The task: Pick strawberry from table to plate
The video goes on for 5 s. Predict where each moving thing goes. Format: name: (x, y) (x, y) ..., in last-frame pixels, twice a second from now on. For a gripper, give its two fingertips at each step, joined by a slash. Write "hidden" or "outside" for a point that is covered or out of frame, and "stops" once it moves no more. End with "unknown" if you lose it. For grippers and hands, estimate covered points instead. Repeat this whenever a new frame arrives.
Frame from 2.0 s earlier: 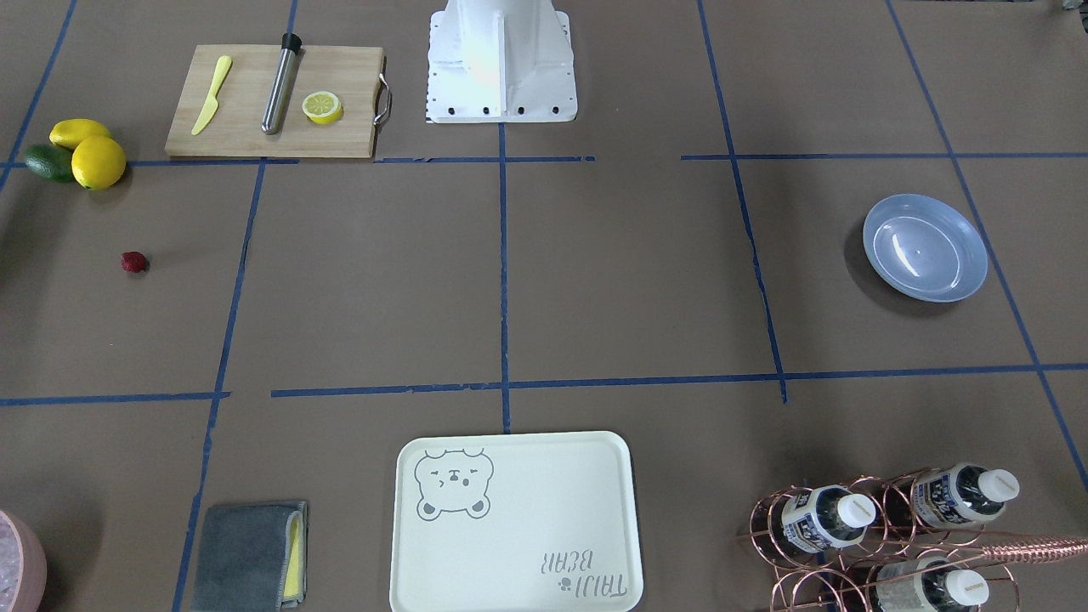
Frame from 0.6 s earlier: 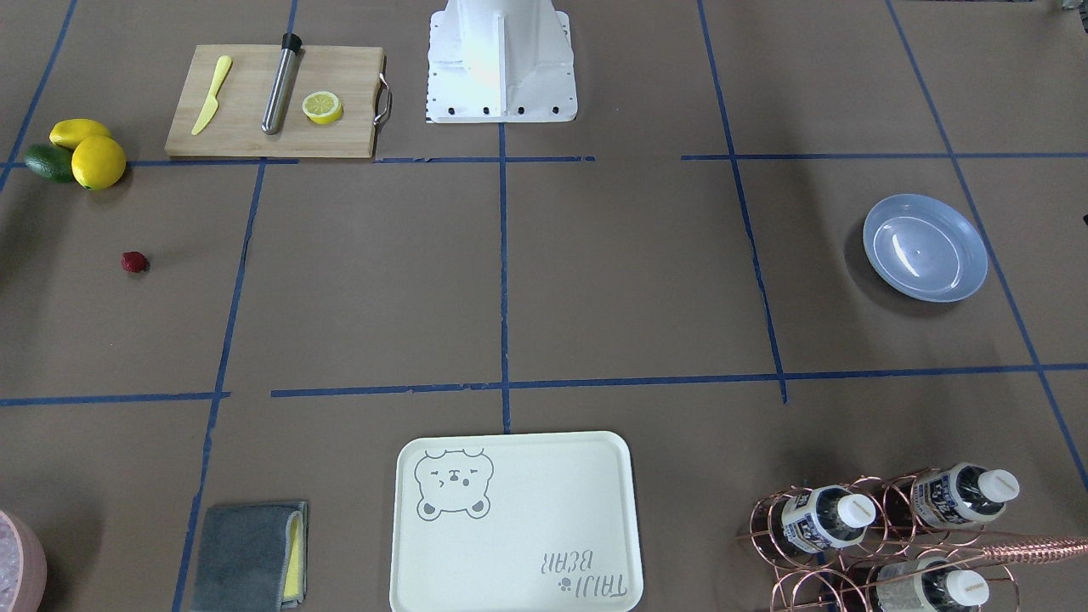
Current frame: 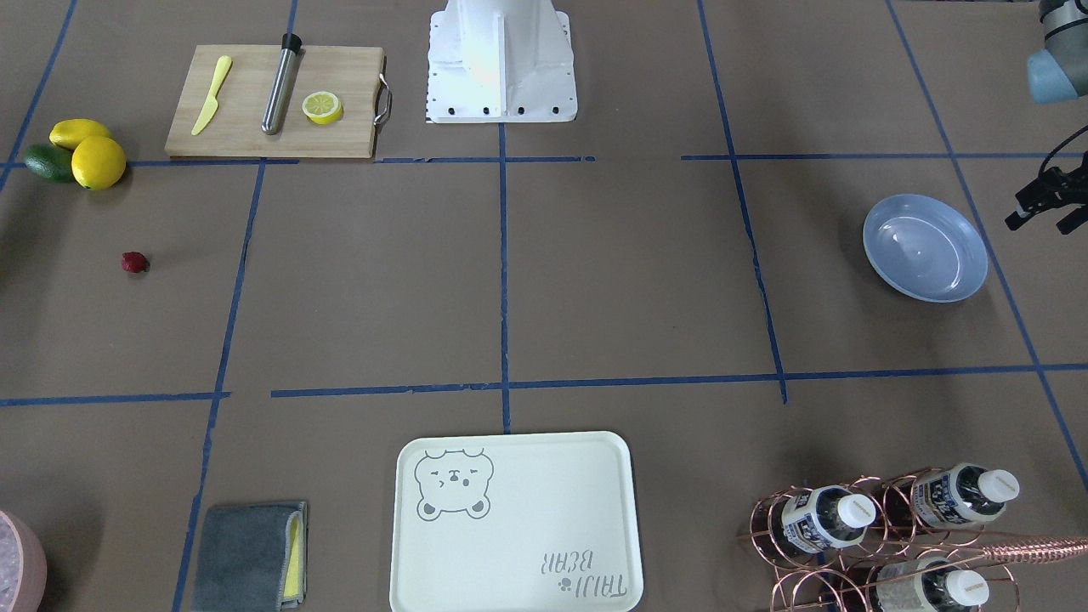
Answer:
blue plate: (925, 248) (925, 248) (924, 248) (924, 247) (923, 247) (924, 244) (924, 240) (878, 257) (761, 278) (603, 283) (545, 277)
robot's left gripper: (1057, 232)/(1008, 227) (1029, 242)/(980, 238) (1006, 245)/(958, 241) (996, 246)/(954, 243) (986, 248)/(960, 246) (973, 247)/(969, 247) (977, 236)/(974, 236) (970, 240)/(967, 240) (789, 268)/(787, 269) (617, 254)/(615, 255) (560, 239)/(558, 240)

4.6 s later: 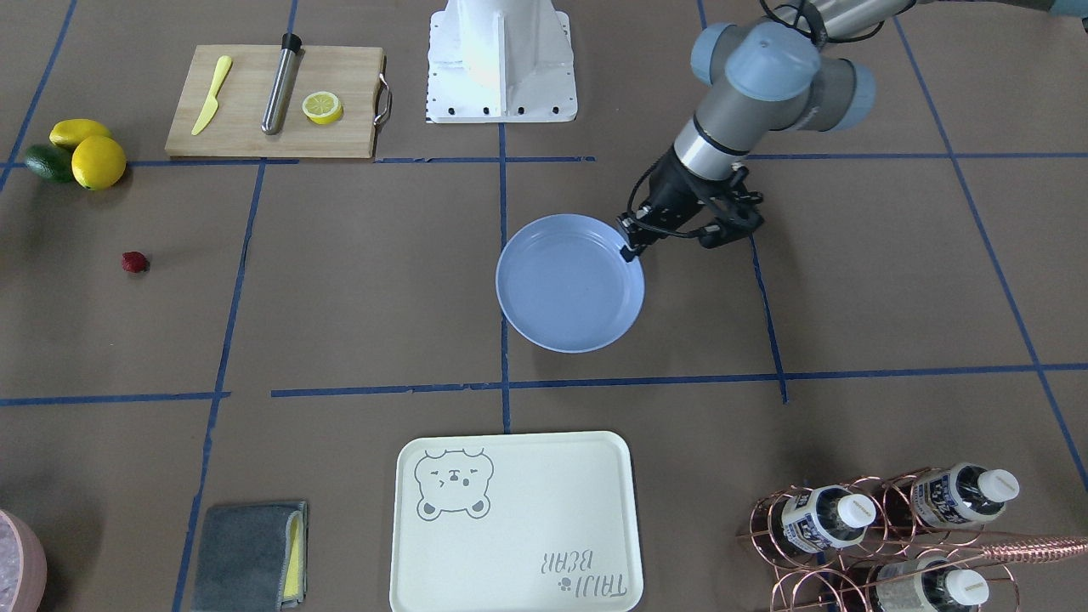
blue plate: (569, 284) (539, 276) (509, 268) (493, 264) stops
red strawberry: (134, 262) (134, 262) (134, 262) (134, 262) (134, 262) (134, 262) (132, 262) (172, 260) (241, 257) (311, 255) hidden
robot's left gripper: (599, 251)/(596, 252) (556, 237)/(554, 237) (577, 228)/(543, 236) (626, 232)/(575, 241) (675, 246)/(621, 255) (680, 246)/(626, 256) (680, 247)/(626, 256) (680, 246)/(626, 256) (692, 250)/(638, 258) (764, 267)/(706, 272) (897, 287)/(829, 284)
robot's right gripper: outside outside (50, 253)/outside (101, 255)/(37, 260) (143, 263)/(83, 269) (157, 261)/(98, 267) (153, 263)/(109, 268) (141, 267)/(120, 269) (154, 265)/(132, 268) (282, 271)/(257, 274) (428, 261)/(405, 262)

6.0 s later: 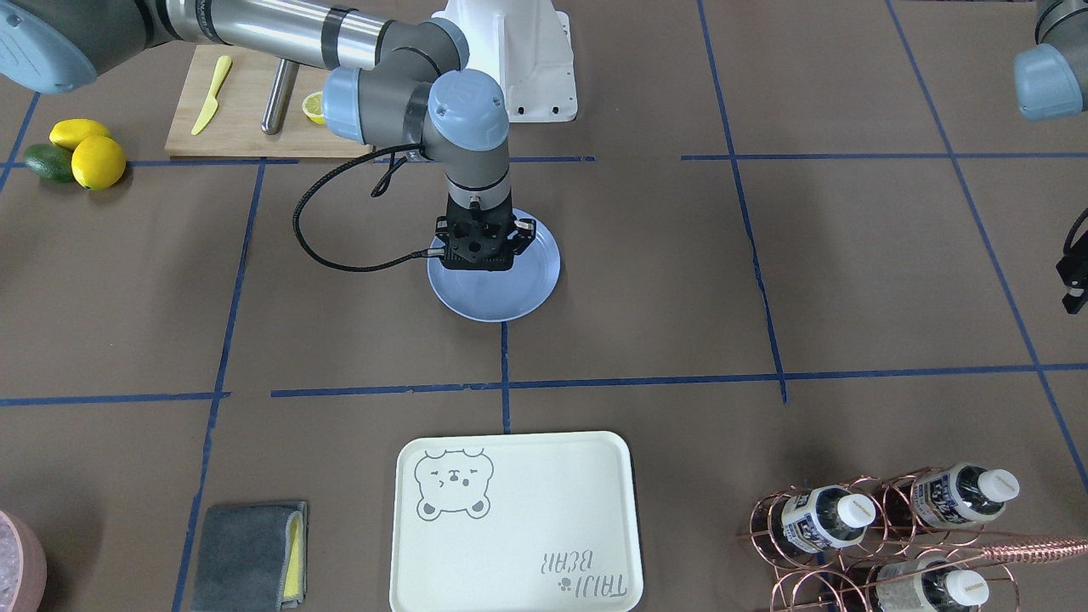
robot's left gripper: outside/(1071, 307) outside/(1077, 308) outside/(1077, 309) outside/(1078, 309) outside/(1075, 292) outside outside outside outside outside outside
robot's right gripper: (501, 268)/(480, 267) (508, 274)/(488, 274) (527, 274)/(481, 275) (512, 251)/(448, 249) (379, 220)/(303, 225) (156, 225)/(68, 241) outside outside outside outside outside

